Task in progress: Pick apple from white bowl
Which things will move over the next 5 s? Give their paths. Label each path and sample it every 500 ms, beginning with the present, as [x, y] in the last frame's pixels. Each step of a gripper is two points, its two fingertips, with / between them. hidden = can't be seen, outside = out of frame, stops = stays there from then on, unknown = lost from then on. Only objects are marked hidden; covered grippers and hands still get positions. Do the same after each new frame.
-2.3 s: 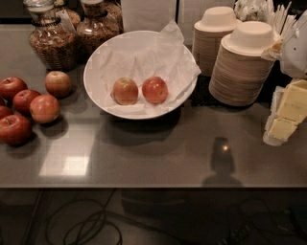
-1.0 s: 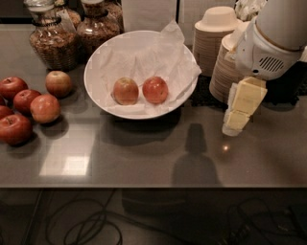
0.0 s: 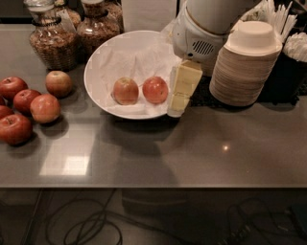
yellow-fingered robot gripper: [175, 114]/[176, 81] [173, 116]/[173, 84] [159, 108]/[161, 77] [144, 95]/[147, 66] [131, 88]/[134, 59] [124, 90]/[127, 63] [119, 94]/[123, 66] [115, 98]/[119, 70] [115, 99]/[119, 75] [118, 100]/[122, 78] [126, 101]/[130, 78]

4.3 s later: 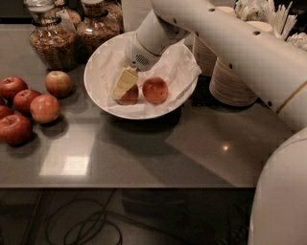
red apple: [155, 90] [157, 91] [158, 91] [158, 91] [157, 90] [156, 89] [156, 90] [154, 90] [148, 90] [143, 89] [139, 88]
yellow-red apple: [126, 92] [129, 89] [132, 87] [133, 85] [132, 86] [130, 87] [129, 87] [127, 88] [121, 88] [117, 88] [118, 86]
white bowl: [141, 75] [141, 74] [141, 74] [141, 74] [141, 74] [141, 74] [141, 74] [139, 74] [136, 73] [133, 73] [131, 74]
white paper liner: [149, 73] [150, 75] [152, 77] [152, 78] [151, 78] [150, 78] [150, 78] [148, 78] [144, 78] [140, 78] [138, 78]
yellow-fingered robot gripper: [115, 100]/[120, 78] [124, 100]/[127, 78] [132, 101]/[134, 78] [138, 101]/[139, 78] [137, 98]/[140, 78] [137, 96]/[141, 78] [137, 96]/[141, 78] [136, 95]/[140, 77] [132, 92]/[135, 76] [128, 92]/[131, 76] [125, 98]/[128, 77]

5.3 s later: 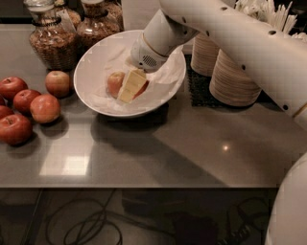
red apple: [136, 87] [141, 88] [143, 87] [145, 88] [146, 88] [146, 88] [145, 88] [139, 83] [132, 78] [143, 70] [144, 63]
yellow-fingered robot gripper: [123, 102]/[126, 78] [127, 103]/[130, 77] [135, 101]/[137, 75] [137, 101]/[139, 76] [137, 103]/[141, 79] [137, 103]/[140, 80] [137, 103]/[140, 81] [131, 98]/[134, 77] [123, 93]/[127, 70] [136, 86]/[138, 63] [138, 79]/[139, 56]

